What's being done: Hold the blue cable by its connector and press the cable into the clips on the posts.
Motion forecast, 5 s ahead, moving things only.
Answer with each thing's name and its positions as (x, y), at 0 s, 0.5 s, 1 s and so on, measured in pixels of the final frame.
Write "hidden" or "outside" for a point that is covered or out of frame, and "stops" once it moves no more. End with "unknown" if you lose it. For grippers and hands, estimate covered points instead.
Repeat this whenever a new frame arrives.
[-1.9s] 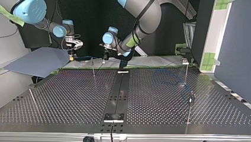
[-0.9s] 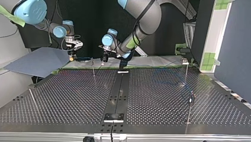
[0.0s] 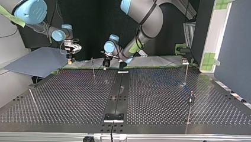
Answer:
blue cable: (136, 68) (136, 69) (136, 67) (136, 63) stops
robot's left gripper: (105, 69) (106, 70) (104, 66) (99, 60) (98, 53) (96, 52) (95, 54) (96, 53) (95, 54) stops

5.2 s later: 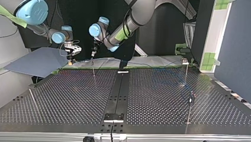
blue cable: (136, 64) (136, 63) (136, 63) (136, 63) (137, 63) (136, 64) (136, 64) (135, 66) (134, 67) stops
robot's left gripper: (94, 54) (92, 54) (90, 56) (91, 55) (95, 51) (97, 50) (101, 47) (106, 43) (110, 39) (118, 33) (123, 28)
robot's right gripper: (73, 63) (73, 63) (74, 63) (74, 63) (74, 63) (74, 63) (70, 67) (67, 72) (65, 77) (68, 75) (68, 74)

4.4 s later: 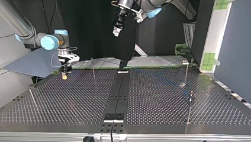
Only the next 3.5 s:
robot's left gripper: (116, 34) (122, 29) (126, 26) stops

